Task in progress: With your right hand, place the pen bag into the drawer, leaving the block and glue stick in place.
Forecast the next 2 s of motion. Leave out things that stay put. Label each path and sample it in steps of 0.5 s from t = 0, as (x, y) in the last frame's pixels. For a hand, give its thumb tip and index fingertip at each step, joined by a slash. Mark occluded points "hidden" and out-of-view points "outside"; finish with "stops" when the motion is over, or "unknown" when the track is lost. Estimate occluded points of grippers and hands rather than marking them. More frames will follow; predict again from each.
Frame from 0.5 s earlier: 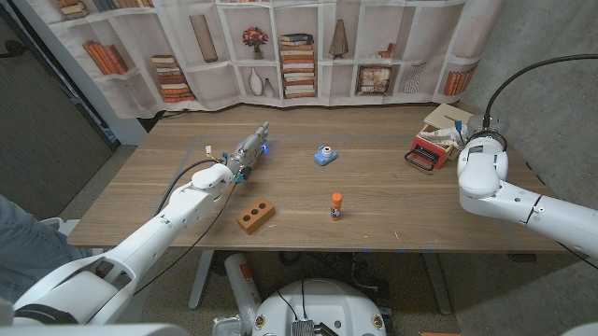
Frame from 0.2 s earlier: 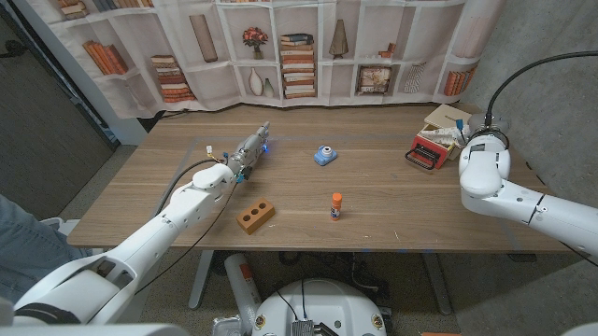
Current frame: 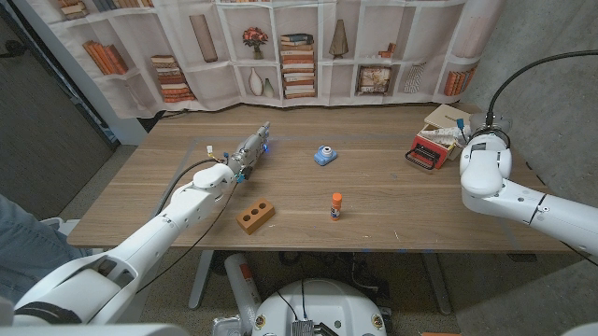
right robot hand: (419, 133)/(429, 137) (419, 133)/(429, 136) (419, 132)/(430, 134) (421, 132)/(440, 127) (421, 132)/(438, 118)

